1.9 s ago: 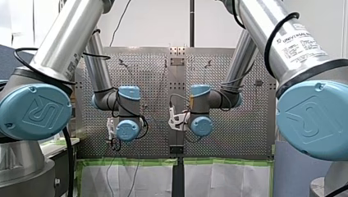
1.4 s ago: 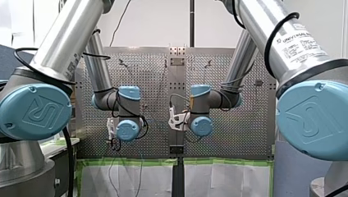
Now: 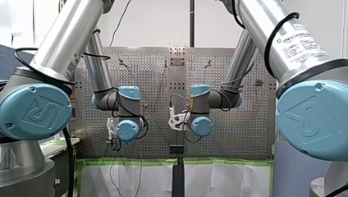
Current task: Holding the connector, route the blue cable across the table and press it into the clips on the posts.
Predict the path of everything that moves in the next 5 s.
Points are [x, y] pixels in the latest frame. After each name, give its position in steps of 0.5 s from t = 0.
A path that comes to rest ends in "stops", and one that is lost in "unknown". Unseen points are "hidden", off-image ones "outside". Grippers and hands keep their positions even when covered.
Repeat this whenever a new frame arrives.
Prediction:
robot's right gripper: [186, 117] [186, 117] [186, 117] [186, 117] [186, 117] [186, 117] [186, 117] [186, 117] [186, 117] [183, 128] [187, 143]

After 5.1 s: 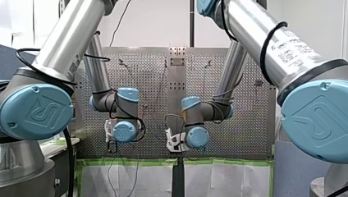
blue cable with connector: [136, 151] [128, 146] [122, 137] [117, 130] [114, 125] [111, 120] [108, 116] [106, 114] [103, 112] stops
robot's left gripper: [140, 123] [132, 116] [125, 105] [123, 92] [123, 84] [121, 77] [117, 67] [115, 63] [112, 62] stops
robot's right gripper: [186, 142] [177, 124] [168, 100] [164, 85] [158, 80] [152, 71] [152, 62] [148, 61] [145, 58] [142, 57] [139, 63]

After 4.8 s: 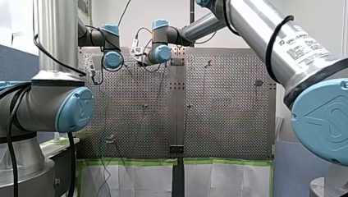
blue cable with connector: [104, 112] [103, 112] [101, 112] [102, 112] [104, 112] [105, 112] [105, 111] [106, 110] [111, 109] stops
robot's left gripper: [111, 60] [111, 60] [111, 61] [111, 62] [111, 67] [110, 67] [108, 65] [105, 65] [108, 68] [114, 62] [123, 60]
robot's right gripper: [139, 62] [139, 61] [140, 59] [142, 58] [145, 60] [148, 61] [149, 62] stops

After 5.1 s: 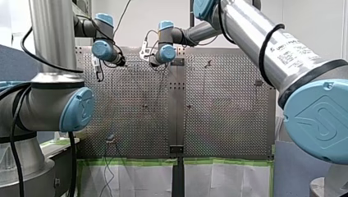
blue cable with connector: [111, 109] [113, 109] [115, 109] [115, 109] [114, 109] [113, 110] [115, 114] [118, 120] [118, 123] [119, 126] [117, 126]
robot's left gripper: [124, 59] [128, 60] [133, 61] [133, 63] [131, 63] [130, 69] [128, 77] [128, 95] [129, 98] [130, 104] [133, 109]
robot's right gripper: [151, 63] [152, 63] [152, 62] [152, 62] [151, 62] [151, 66] [152, 79] [153, 91] [154, 97] [153, 105] [155, 105]

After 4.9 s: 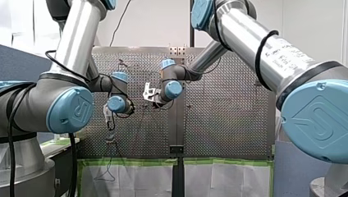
blue cable with connector: [117, 126] [117, 125] [118, 120] [119, 113] stops
robot's left gripper: [133, 108] [134, 108] [135, 108] [136, 105] [134, 109] [130, 108] [133, 105] [139, 105] [153, 99] [155, 102] [157, 104]
robot's right gripper: [155, 105] [156, 105] [161, 104] [165, 104] [166, 104] [166, 104] [165, 105] [167, 105] [169, 106] stops

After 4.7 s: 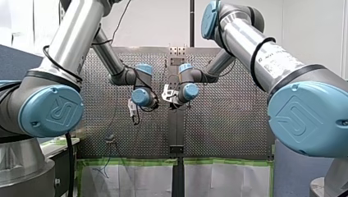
blue cable with connector: [120, 111] [120, 111] [120, 111] [120, 111] [120, 110] [120, 109] [120, 105] [121, 101] [123, 97] [126, 95] [126, 95]
robot's left gripper: [157, 102] [157, 102] [158, 106] [158, 109] [157, 108] [156, 104] [155, 94] [154, 82] [152, 66] [152, 56] [156, 61]
robot's right gripper: [171, 106] [171, 106] [171, 106] [171, 106] [170, 106] [171, 98] [173, 92] [173, 79] [174, 61] [175, 56] [177, 59]

